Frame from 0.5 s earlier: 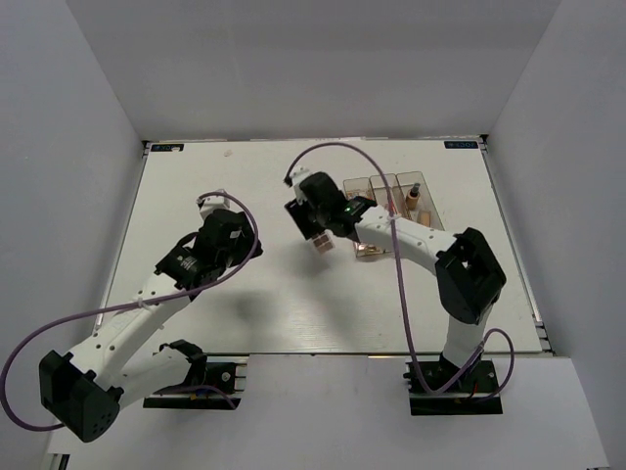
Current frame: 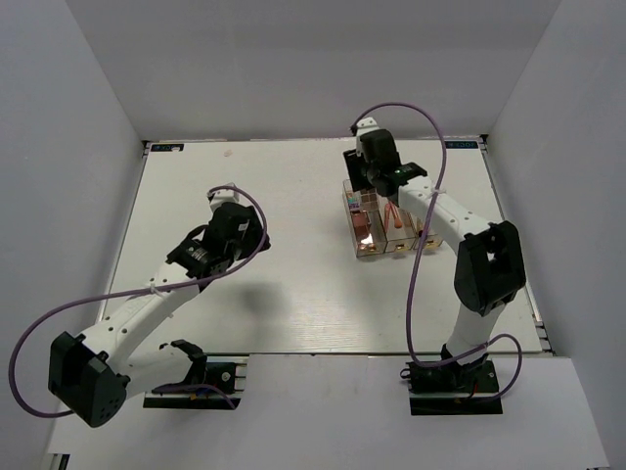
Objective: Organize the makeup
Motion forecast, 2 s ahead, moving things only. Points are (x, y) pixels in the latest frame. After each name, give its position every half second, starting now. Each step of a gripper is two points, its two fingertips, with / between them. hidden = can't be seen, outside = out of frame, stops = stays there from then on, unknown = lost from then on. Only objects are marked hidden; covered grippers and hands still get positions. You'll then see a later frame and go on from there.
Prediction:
brown eyeshadow palette: (368, 197) (373, 202) (369, 213) (363, 220) (361, 219)
robot's left gripper: (246, 242)/(267, 236) (255, 242)/(273, 234) (256, 242)/(275, 233) (258, 243)/(279, 234) (270, 230)/(299, 223)
robot's right gripper: (355, 179)/(374, 173) (360, 185)/(379, 180) (360, 197)/(378, 193) (352, 201)/(378, 193) (354, 179)/(381, 165)

